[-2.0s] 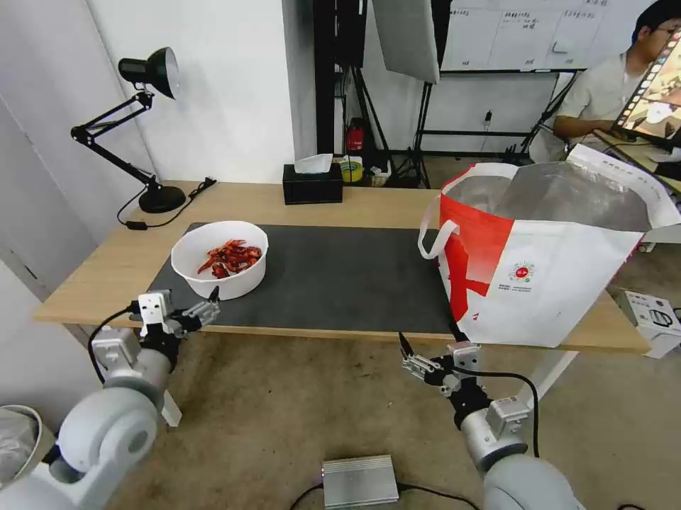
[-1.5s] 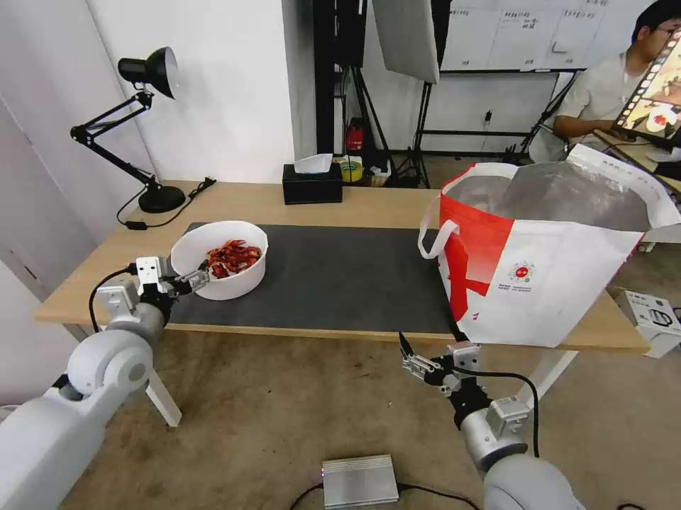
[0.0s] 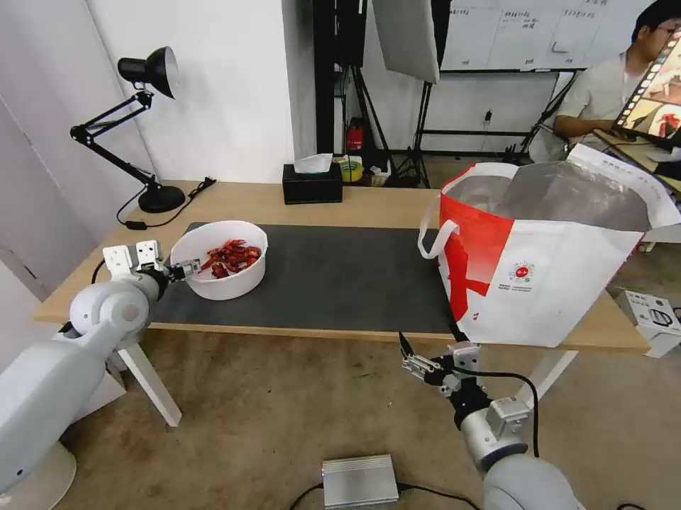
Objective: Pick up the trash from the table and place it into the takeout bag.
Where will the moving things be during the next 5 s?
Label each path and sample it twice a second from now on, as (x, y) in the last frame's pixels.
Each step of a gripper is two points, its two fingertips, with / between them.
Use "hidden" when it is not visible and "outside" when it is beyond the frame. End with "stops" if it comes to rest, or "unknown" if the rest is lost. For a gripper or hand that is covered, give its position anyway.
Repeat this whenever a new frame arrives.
white plastic bowl of crayfish shells: (219, 259) (220, 262) (222, 264) (227, 264) (245, 257) (261, 248) (288, 240) (308, 232) (327, 218) (349, 200) (380, 177)
robot's left gripper: (159, 266)/(197, 259) (172, 262)/(187, 260) (179, 260)/(179, 260) (184, 250)/(184, 250) (201, 232)/(201, 232) (217, 222)/(217, 222) (242, 218)/(243, 218) (261, 212)/(261, 211) (277, 200)/(277, 200) (296, 184)/(296, 184) (325, 162)/(326, 162)

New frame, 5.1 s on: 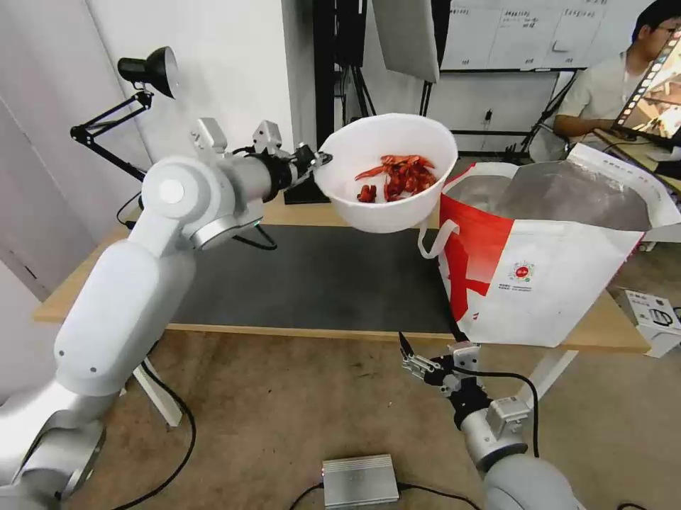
white plastic bowl of crayfish shells: (386, 172) (422, 159) (456, 149) (481, 149) (500, 155) (520, 160) hidden hidden hidden hidden hidden
robot's left gripper: (331, 156)/(331, 155) (366, 143)/(366, 143) (391, 133)/(391, 133) (420, 133)/(420, 133) (448, 124)/(448, 123) (457, 140)/(458, 139) (455, 155)/(455, 155) (449, 159)/(471, 145) (414, 174)/(458, 147) (373, 188)/(417, 168) (307, 210)/(349, 204)

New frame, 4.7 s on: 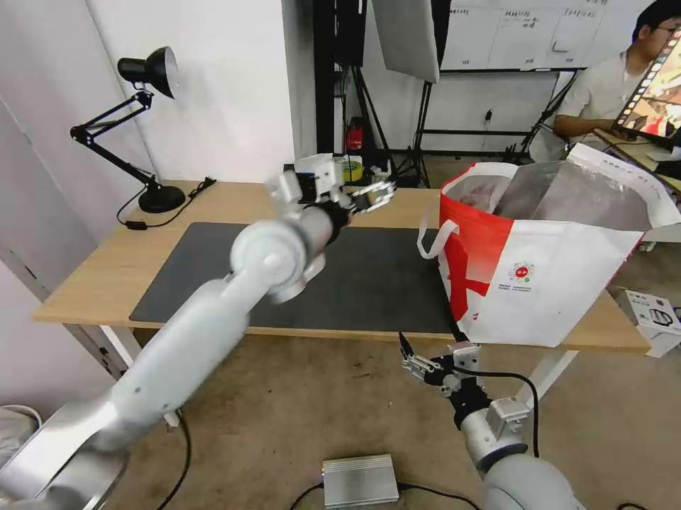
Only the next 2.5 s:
robot's left gripper: (356, 194)/(399, 180) (274, 219)/(316, 218) (219, 246)/(266, 253) (189, 283)/(238, 285) (181, 306)/(231, 306) (183, 325)/(232, 323)

